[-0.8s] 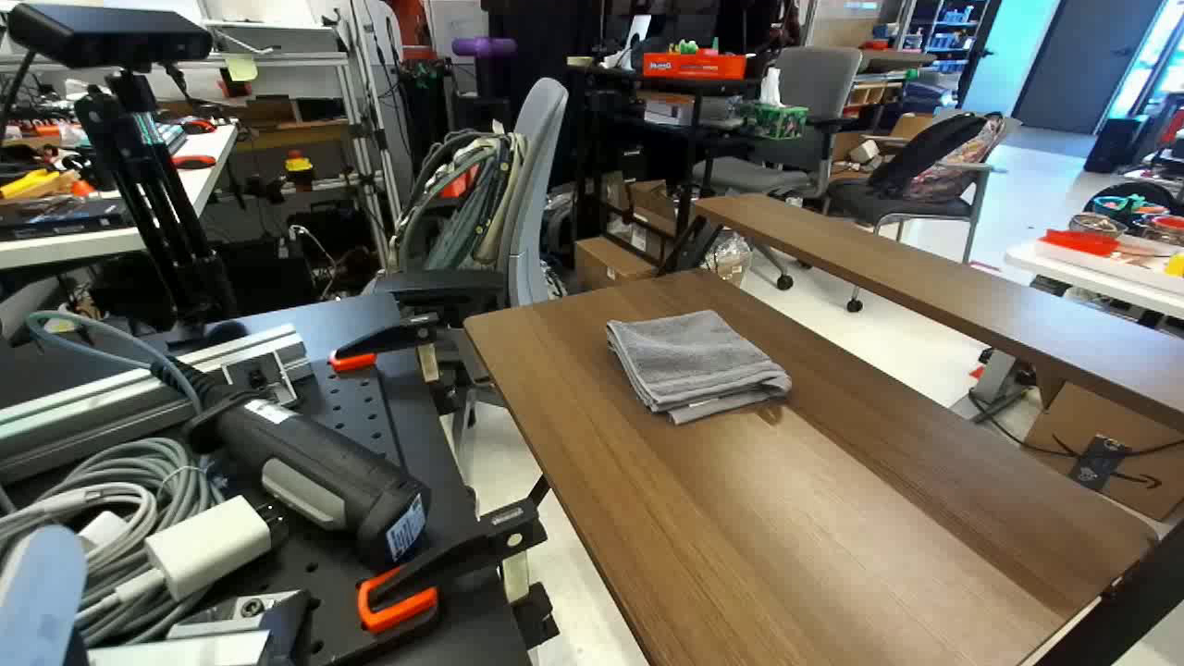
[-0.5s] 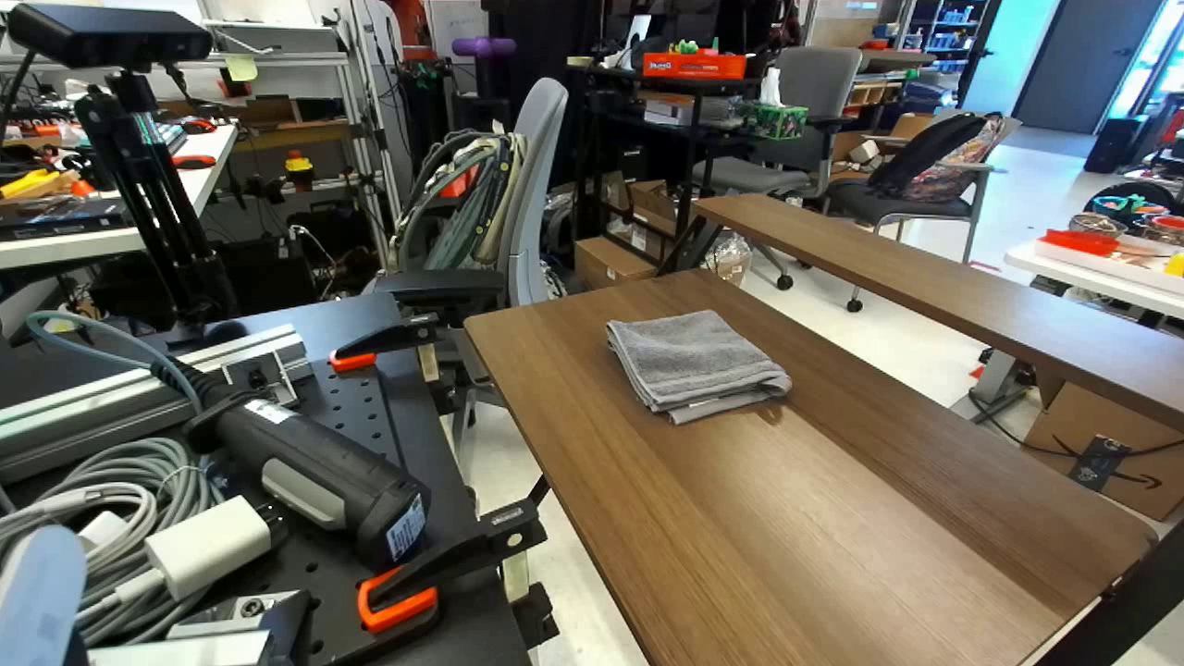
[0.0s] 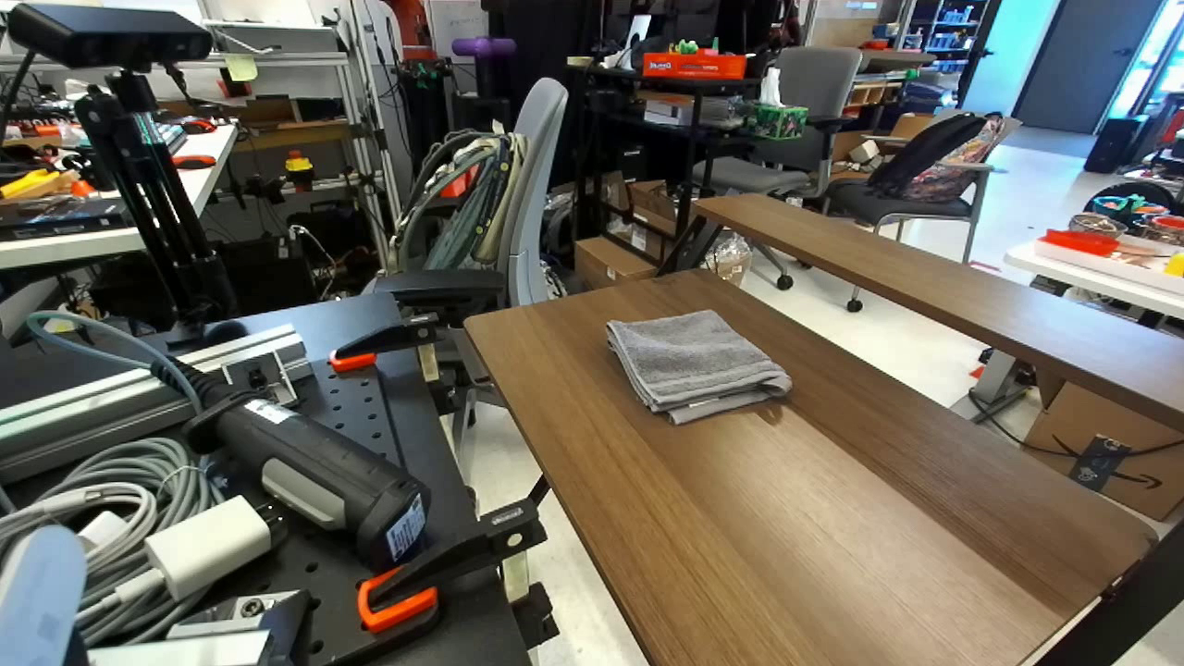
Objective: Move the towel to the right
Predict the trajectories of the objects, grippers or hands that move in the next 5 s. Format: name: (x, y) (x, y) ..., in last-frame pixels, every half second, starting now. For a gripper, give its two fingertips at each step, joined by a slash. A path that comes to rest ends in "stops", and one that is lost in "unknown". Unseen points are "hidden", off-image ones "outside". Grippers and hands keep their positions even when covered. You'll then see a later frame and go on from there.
folded gray towel: (697, 364) (697, 364) (697, 364) (697, 364) (697, 364) (697, 364) (697, 364) (701, 364) (726, 374) (764, 395) (800, 419)
gripper: outside/(498, 7) (539, 4)/(533, 20) (635, 122)/(624, 104) (686, 247)/(677, 216) (701, 322)/(692, 288) (717, 362)/(706, 326) (739, 377)/(726, 342) (746, 387)/(733, 352) (774, 402)/(761, 367) (809, 436)/(799, 400) (864, 486)/(858, 443)

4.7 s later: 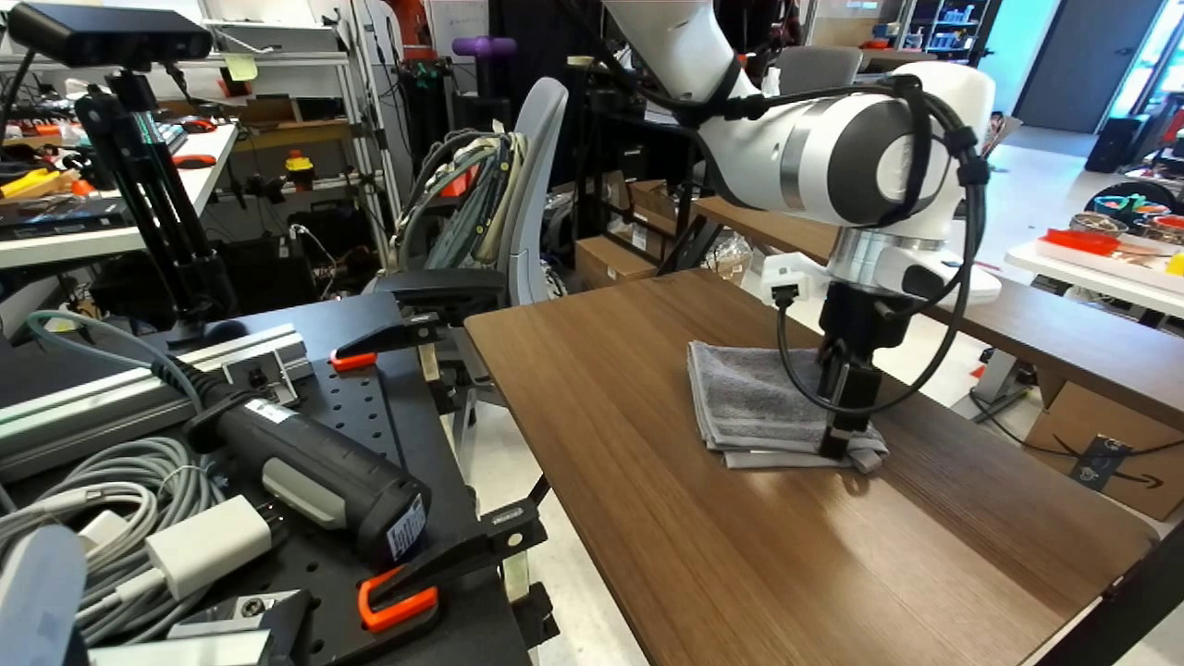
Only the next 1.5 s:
folded gray towel: (781, 405) (818, 431) (855, 457) (853, 452)
gripper: (829, 455)/(821, 417) (895, 518)/(892, 470) (906, 518)/(906, 470) (905, 411)/(900, 373)

